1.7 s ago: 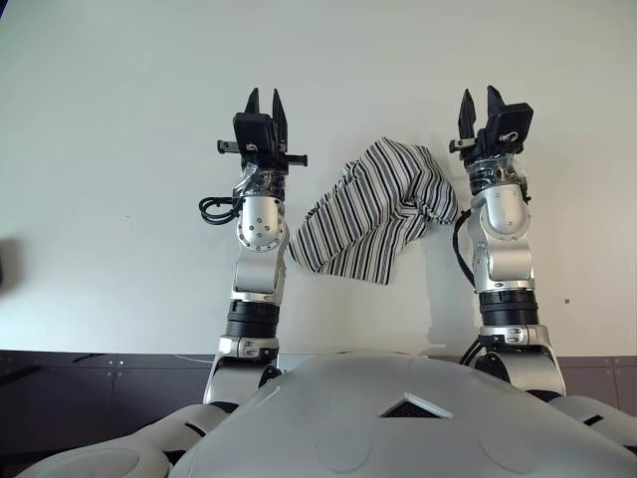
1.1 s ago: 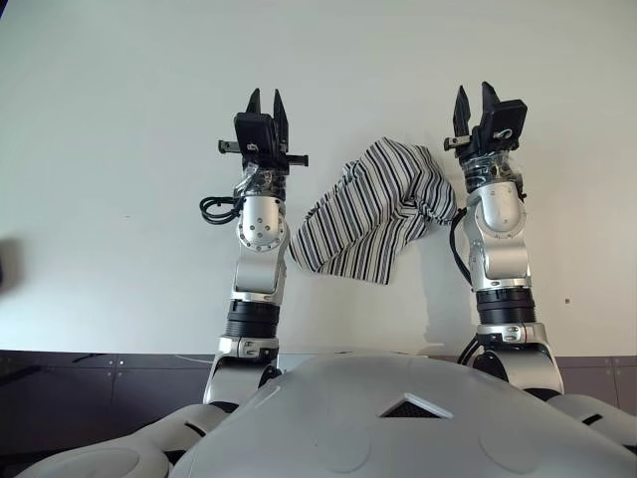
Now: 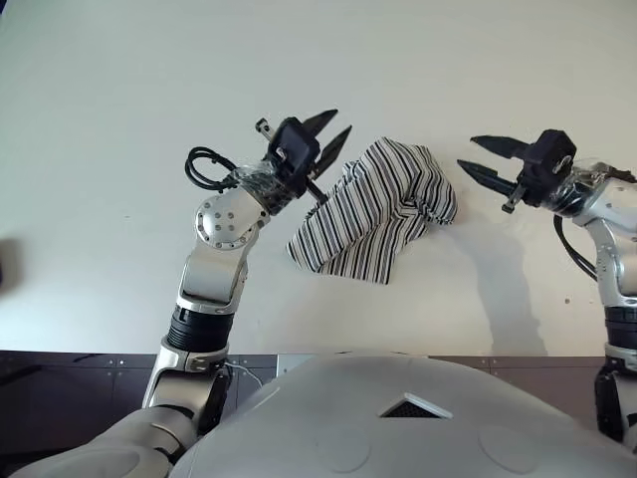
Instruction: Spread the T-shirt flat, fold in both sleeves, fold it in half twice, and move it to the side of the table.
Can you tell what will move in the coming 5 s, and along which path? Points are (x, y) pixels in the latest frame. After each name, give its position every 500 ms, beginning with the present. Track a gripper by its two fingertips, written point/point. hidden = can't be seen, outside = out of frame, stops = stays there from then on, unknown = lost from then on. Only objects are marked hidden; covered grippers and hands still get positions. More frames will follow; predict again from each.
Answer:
black and white striped T-shirt: (374, 211) (378, 203) (381, 194) (383, 189) (382, 188) (380, 186) (402, 152) (417, 141) (422, 170) (425, 183) (425, 182)
left gripper: (337, 110)/(351, 125) (326, 139)/(336, 156) (314, 169)/(320, 187) (306, 191)/(310, 209) (305, 202)/(308, 220) (304, 214)/(307, 230) (291, 190)/(296, 204) (291, 182)/(298, 196) stops
right gripper: (457, 160)/(470, 138) (443, 182)/(453, 161) (429, 203)/(437, 183) (420, 215)/(424, 197) (418, 214)/(417, 199) (417, 212)/(410, 201) (461, 118)/(459, 101) (486, 100)/(492, 86) (501, 183)/(502, 170) (515, 190)/(519, 169) (498, 166)/(507, 143)

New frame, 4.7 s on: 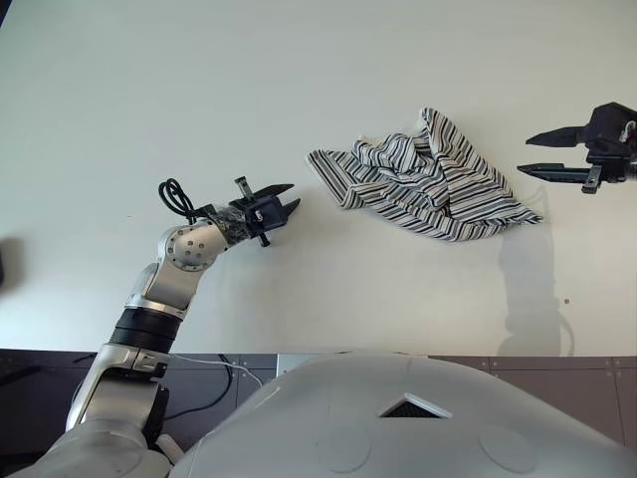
black and white striped T-shirt: (425, 182) (425, 182) (425, 182) (425, 171) (425, 143) (440, 162) (454, 186) (448, 182) (445, 180) (431, 163) (411, 98)
left gripper: (295, 184)/(301, 198) (297, 182)/(303, 196) (298, 180)/(304, 194) (299, 178)/(306, 192) (299, 177)/(306, 191) (324, 171)/(328, 187) (353, 165)/(354, 183) (367, 166)/(368, 180) (378, 162)/(377, 170) (373, 121)/(372, 126) (313, 38)/(312, 40)
right gripper: (517, 167)/(526, 142) (486, 165)/(494, 143) (455, 162)/(463, 143) (442, 128)/(452, 110) (458, 49)/(471, 27) (506, 125)/(514, 109) (547, 216)/(549, 207) (531, 211)/(532, 202) (526, 208)/(528, 200) (519, 169)/(521, 159) (511, 58)/(513, 53)

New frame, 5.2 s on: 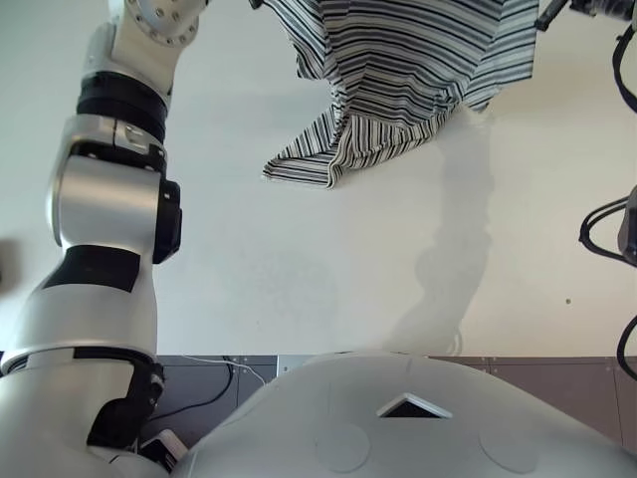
black and white striped T-shirt: (403, 62) (396, 31) (395, 30) (406, 74) (417, 118) (404, 153) (402, 206) (391, 234) (391, 235) (390, 234) (383, 226)
left gripper: (277, 0)/(276, 0) outside outside outside (295, 61)/(282, 77) (303, 126)/(290, 138) (306, 273)/(300, 281) (286, 337)/(281, 345) (308, 218)/(308, 231) (327, 123)/(330, 140) (329, 118)/(329, 132)
right gripper: (508, 0)/(511, 0) outside outside outside (562, 81)/(554, 66) (541, 158)/(530, 148) (490, 302)/(484, 294) (484, 343)/(477, 335) (470, 231)/(469, 216) (457, 138)/(460, 119) (447, 111)/(451, 97)

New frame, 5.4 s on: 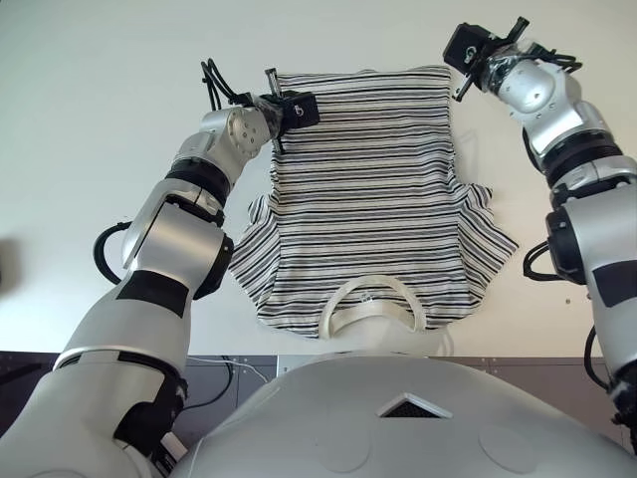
left gripper: (314, 101)/(316, 114) (264, 63)/(273, 76) (223, 208)/(234, 214) (227, 266)/(235, 268) (243, 256)/(243, 262) (240, 253)/(240, 259) (267, 237)/(267, 242) (310, 232)/(312, 241) (310, 256)/(315, 272) (297, 286)/(302, 303) (296, 291)/(301, 308)
right gripper: (446, 62)/(454, 42) (486, 151)/(498, 137) (563, 191)/(581, 185) (592, 182)/(612, 176) (581, 176)/(600, 168) (569, 179)/(587, 172) (553, 180)/(571, 173) (536, 177)/(553, 170) (530, 204)/(545, 200) (520, 246)/(531, 244) (505, 244)/(511, 241)

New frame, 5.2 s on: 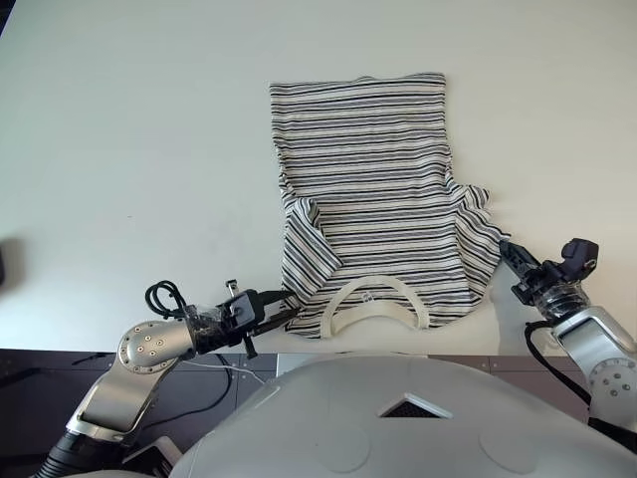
left gripper: (296, 293)/(301, 310) (316, 259)/(325, 275) (315, 261)/(323, 278) (304, 267)/(311, 285) (298, 295)/(298, 314) (294, 312)/(290, 330) (295, 311)/(289, 327) (297, 308)/(290, 321) (299, 305)/(293, 315) (294, 307)/(286, 316) (298, 300)/(289, 310)
right gripper: (499, 244)/(503, 240) (461, 231)/(467, 226) (427, 247)/(434, 241) (430, 262)/(439, 250) (461, 286)/(470, 269) (478, 299)/(488, 279) (477, 294)/(485, 274) (475, 298)/(479, 273) (470, 309)/(467, 278) (466, 306)/(455, 284) (478, 309)/(462, 294)

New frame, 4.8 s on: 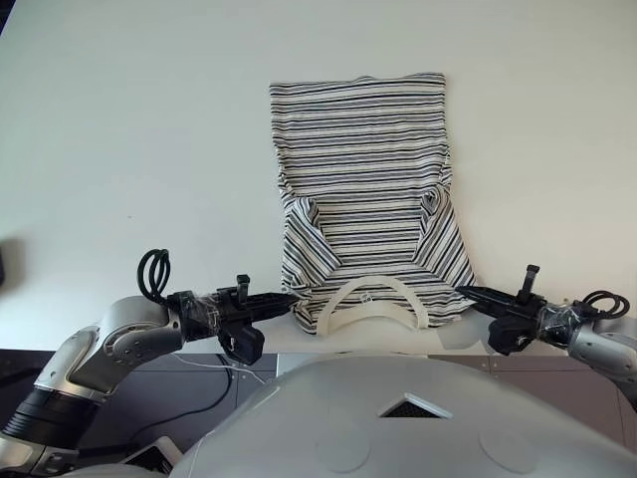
black and white striped T-shirt: (367, 204) (380, 229) (381, 166) (378, 153) (378, 151) (382, 159) (396, 188) (389, 189) (382, 191) (370, 188) (371, 189)
left gripper: (300, 297)/(292, 307) (296, 305)/(285, 316) (281, 107)/(281, 118) (302, 94)/(302, 102) (290, 69)/(301, 80) (352, 80)/(358, 112) (302, 167)/(302, 190) (317, 165)/(316, 188) (331, 163)/(330, 186) (321, 171)/(321, 195) (302, 261)/(300, 281)
right gripper: (468, 303)/(455, 289) (493, 319)/(474, 302) (495, 151)/(497, 136) (464, 104)/(468, 92) (465, 95)/(487, 72) (459, 140)/(470, 97) (477, 209)/(468, 171) (471, 215)/(470, 174) (464, 221)/(471, 177) (463, 241)/(470, 199) (476, 275)/(480, 237)

